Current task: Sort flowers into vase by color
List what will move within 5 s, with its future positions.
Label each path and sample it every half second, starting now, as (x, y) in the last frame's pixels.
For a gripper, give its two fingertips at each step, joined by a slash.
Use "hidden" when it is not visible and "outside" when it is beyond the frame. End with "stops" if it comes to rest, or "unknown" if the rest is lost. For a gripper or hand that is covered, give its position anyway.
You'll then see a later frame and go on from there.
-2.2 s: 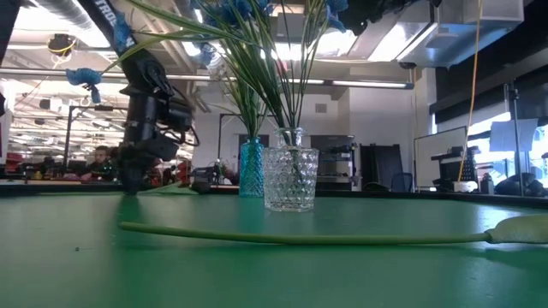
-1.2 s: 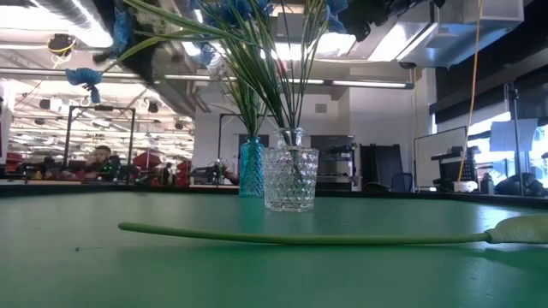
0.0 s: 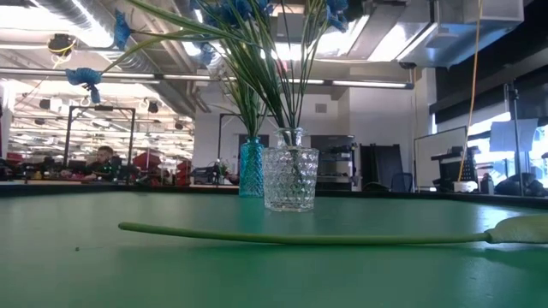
blue flower bunch: (255, 62) (255, 62) (255, 62) (255, 62) (255, 62) (255, 62) (255, 62) (252, 63) (247, 65) (245, 73) (245, 73)
dark tulip with green stem: hidden hidden hidden hidden hidden hidden (341, 25) (322, 37) (299, 50) (291, 65) (296, 50)
robot's right gripper: outside outside outside outside outside outside (342, 2)/(342, 2) (316, 34)/(316, 34) (286, 44)/(286, 44) (281, 66)/(281, 66) (291, 30)/(291, 30)

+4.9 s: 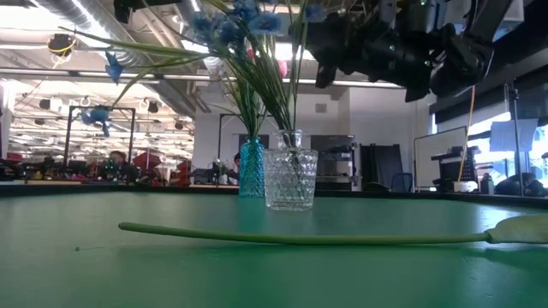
clear glass vase: (289, 174) (289, 174) (289, 174) (296, 174) (300, 174) stops
blue flower bunch: (245, 73) (247, 72) (247, 73) (253, 73) (257, 73) stops
dark tulip with green stem: (296, 50) (296, 53) (296, 53) (290, 69) (288, 77) stops
dark tulip with green stem: (394, 236) (394, 236) (394, 236) (394, 236) (394, 236) (394, 236) (394, 236) (395, 236) (403, 232) (421, 223) hidden
robot's left gripper: outside outside (182, 4)/outside (182, 4)/outside (182, 4)/outside (182, 4)/outside outside outside outside outside outside
robot's right gripper: (290, 33)/(290, 33) (286, 49)/(286, 49) (288, 49)/(288, 49) (287, 77)/(287, 77) (295, 96)/(292, 102) (346, 91)/(340, 101) outside outside/(495, 146) outside/(542, 245) outside (500, 18)/(499, 19)

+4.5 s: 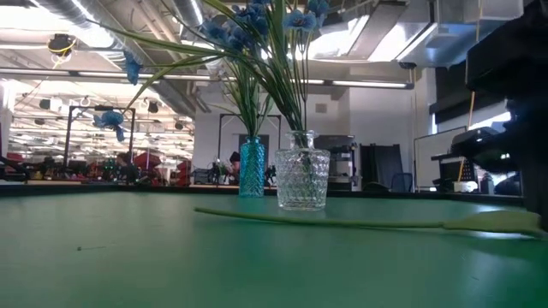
dark tulip with green stem: (421, 223) hidden hidden hidden (348, 50) (344, 45) (336, 37) (322, 46) (302, 47) (298, 49) (303, 52)
robot's right gripper: outside (500, 18)/(499, 19) outside outside outside outside outside outside outside outside outside

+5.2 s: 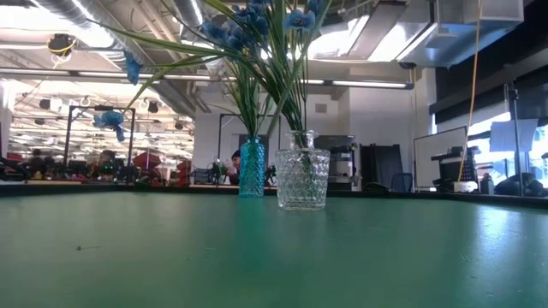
clear glass vase: (302, 174) (302, 174) (302, 174) (302, 174) (302, 174) (303, 174) (304, 174) (307, 174) (308, 175) (314, 175) (331, 175)
blue flower bunch: (259, 73) (259, 73) (259, 73) (259, 73) (259, 73) (262, 73) (266, 75) (271, 76) (272, 77) (281, 76) (302, 78)
dark tulip with green stem: (288, 80) (288, 80) (288, 80) (288, 80) (288, 80) (288, 80) (290, 80) (292, 81) (294, 81) (301, 82) (321, 84)
dark tulip with green stem: (305, 53) hidden hidden hidden hidden hidden (298, 21) (302, 27) (304, 28) (309, 31) (321, 40)
robot's left gripper: outside outside outside outside outside outside outside (288, 10)/(288, 10) outside outside (316, 25)/(316, 25)
robot's right gripper: outside outside outside outside outside (381, 62)/(372, 74) (362, 91)/(356, 102) (357, 103)/(349, 113) (353, 107)/(346, 118) (353, 99)/(345, 111) (353, 99)/(345, 112)

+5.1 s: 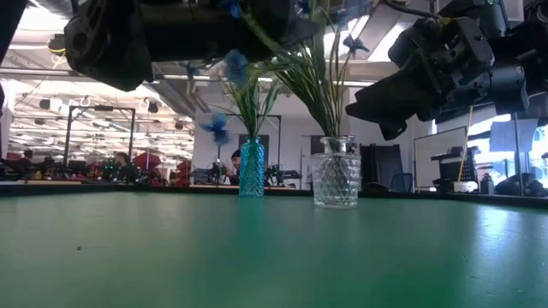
clear glass vase: (336, 175) (336, 175) (345, 175) (349, 175) stops
blue flower bunch: (306, 79) (302, 80) (321, 80) (325, 81) (336, 85) (330, 80) (327, 80) (329, 80) (329, 80) (330, 77) (329, 81)
dark tulip with green stem: (325, 84) (325, 84) (337, 85) (338, 86) (342, 86) (336, 86) stops
dark tulip with green stem: (324, 41) (324, 38) (340, 36) (341, 38) (347, 47) (223, 181) (223, 182) (223, 182) (223, 182) (223, 182) (212, 175)
robot's left gripper: (317, 29)/(317, 29) (315, 22)/(315, 22) (341, 34)/(341, 34) (338, 44)/(338, 44) (333, 47)/(344, 41) (320, 44)/(336, 36) outside (229, 9)/outside (227, 148)/(236, 144) (233, 203)/(242, 203) (223, 189)/(223, 189)
robot's right gripper: (353, 100)/(345, 112) (357, 96)/(347, 110) (374, 79)/(360, 97) (386, 70)/(369, 89) (392, 53)/(373, 75) (394, 53)/(374, 75) (395, 71)/(376, 91) (395, 79)/(379, 95) (396, 68)/(379, 86) stops

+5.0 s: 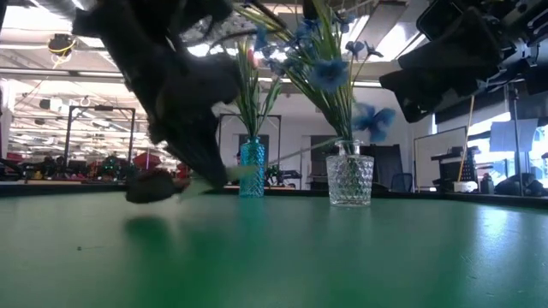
blue flower bunch: (329, 81) (341, 77) (329, 80) stops
dark tulip with green stem: (212, 175) (116, 118) hidden hidden hidden hidden hidden hidden hidden hidden hidden
robot's left gripper: (223, 189)/(223, 189) (156, 132)/(157, 132) outside outside outside outside outside outside outside outside outside
robot's right gripper: (396, 66)/(380, 84) (394, 31)/(375, 54) outside outside outside outside outside outside outside (383, 31)/(383, 31) (364, 45)/(364, 45)

